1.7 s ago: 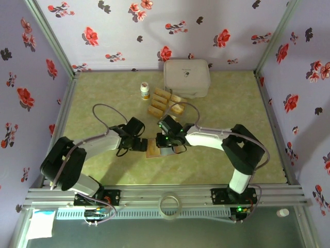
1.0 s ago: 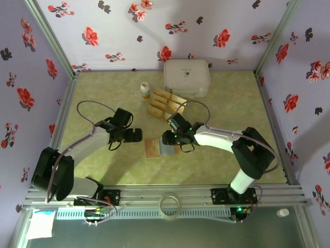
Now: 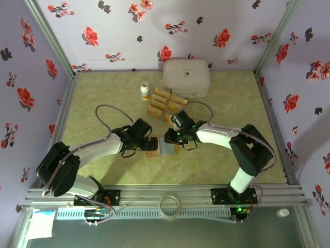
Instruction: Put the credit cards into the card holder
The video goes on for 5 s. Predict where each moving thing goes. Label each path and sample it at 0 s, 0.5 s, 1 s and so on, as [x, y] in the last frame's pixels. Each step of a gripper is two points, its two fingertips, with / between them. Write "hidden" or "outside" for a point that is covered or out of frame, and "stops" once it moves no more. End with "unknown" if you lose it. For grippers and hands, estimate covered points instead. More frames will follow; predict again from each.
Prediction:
robot's left gripper: [136, 144]/[154, 144] [136, 144]/[153, 144] [136, 145]/[154, 145] [138, 146]/[156, 147] [142, 145]/[159, 146] [143, 145]/[160, 147] [143, 145]/[161, 147] [143, 145]/[161, 147] [144, 145]/[161, 147] [142, 145]/[160, 147] [141, 145]/[158, 146]
robot's right gripper: [167, 140]/[170, 140] [166, 132]/[170, 133] [165, 138]/[169, 139] [166, 140]/[170, 140] [163, 139]/[166, 140] [161, 140]/[165, 140] [163, 135]/[167, 136] [165, 139]/[168, 139] [163, 140]/[166, 140] [162, 139]/[166, 139] [169, 134]/[177, 133]

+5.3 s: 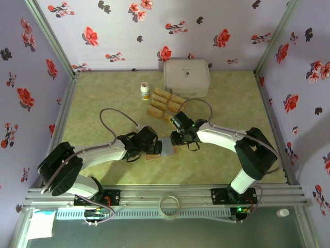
tan card holder with clear sleeves: [161, 148] [164, 144] [168, 140] stops
robot's left gripper: [140, 145]/[158, 146] [142, 142]/[160, 142] [143, 140]/[161, 141] [147, 133]/[164, 137] [150, 133]/[166, 139] [154, 133]/[170, 139] [153, 136]/[169, 141] [153, 137]/[168, 142] [152, 137]/[167, 141] [152, 136]/[167, 141] [148, 135]/[164, 138]
robot's right gripper: [175, 140]/[181, 139] [185, 141]/[185, 141] [188, 138]/[194, 139] [180, 134]/[180, 134] [179, 134]/[179, 134] [178, 136]/[178, 136] [175, 135]/[175, 135] [174, 134]/[176, 135] [174, 132]/[181, 134] [171, 133]/[177, 135] [166, 129]/[172, 132]

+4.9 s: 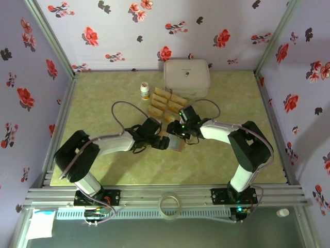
tan card holder with clear sleeves: [170, 139] [169, 139] [168, 138] [167, 138] [166, 139] [166, 139] [166, 141] [166, 144] stops
robot's left gripper: [150, 137]/[166, 141] [137, 128]/[155, 129] [134, 130]/[151, 130] [139, 130]/[156, 131] [138, 130]/[155, 130] [138, 130]/[155, 130] [138, 130]/[156, 131] [138, 131]/[156, 132] [135, 129]/[152, 129] [120, 125]/[138, 121] [120, 129]/[137, 125]
robot's right gripper: [168, 131]/[174, 133] [155, 127]/[164, 130] [156, 125]/[165, 128] [181, 134]/[191, 136] [185, 140]/[188, 140] [186, 142]/[187, 142] [185, 144]/[185, 144] [187, 144]/[187, 144] [179, 129]/[189, 127] [170, 118]/[178, 115] [171, 119]/[178, 115]

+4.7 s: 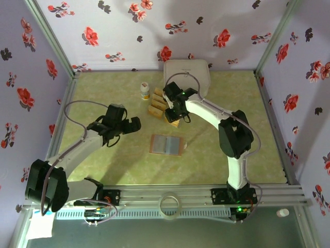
gold credit card: [172, 120] [172, 120] [172, 120] [171, 120] [171, 116] [174, 116] [173, 124] [172, 132] [171, 135] [171, 137] [169, 137]
robot's left gripper: [120, 127]/[137, 123] [120, 129]/[137, 125] [120, 130]/[137, 125] [120, 130]/[137, 126] [121, 131]/[137, 126] [124, 128]/[141, 125] [135, 133]/[152, 136] [138, 134]/[155, 139] stops
robot's right gripper: [171, 119]/[178, 115] [172, 121]/[178, 117] [171, 121]/[175, 119] [170, 119]/[172, 117] [171, 115]/[171, 115] [174, 111]/[174, 111] [179, 129]/[179, 129] [176, 132]/[176, 132] [175, 137]/[175, 137] [174, 137]/[174, 137] [172, 137]/[172, 137]

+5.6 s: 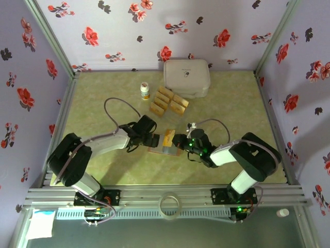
gold credit card: [169, 138] [178, 134] [182, 138] [184, 141] [177, 141] [174, 140] [173, 140] [173, 141] [172, 142] stops
robot's left gripper: [137, 136]/[155, 139] [147, 140]/[163, 142] [152, 144]/[169, 146] [151, 148]/[168, 150] [142, 144]/[159, 145] stops
robot's right gripper: [172, 138]/[172, 138] [181, 134]/[181, 134] [189, 138]/[189, 138] [188, 141]/[188, 141] [180, 140]/[180, 140] [177, 139]/[177, 139] [177, 138]/[177, 138] [177, 138]/[177, 138] [175, 140]/[175, 140] [175, 142]/[175, 142] [176, 145]/[176, 145]

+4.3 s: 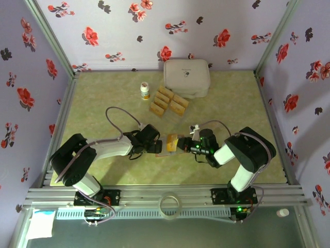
tan card holder with clear sleeves: [171, 146] [171, 146] [171, 146] [171, 146] [172, 145] [176, 145] stops
robot's right gripper: [176, 142]/[176, 142] [176, 144]/[176, 144] [175, 145]/[175, 145] [171, 143]/[172, 143] [172, 141]/[175, 142] [175, 140]/[181, 142] [182, 140]/[187, 141] [187, 139]/[187, 139] [183, 138]/[183, 138] [178, 140]/[178, 140] [181, 140]/[181, 140]

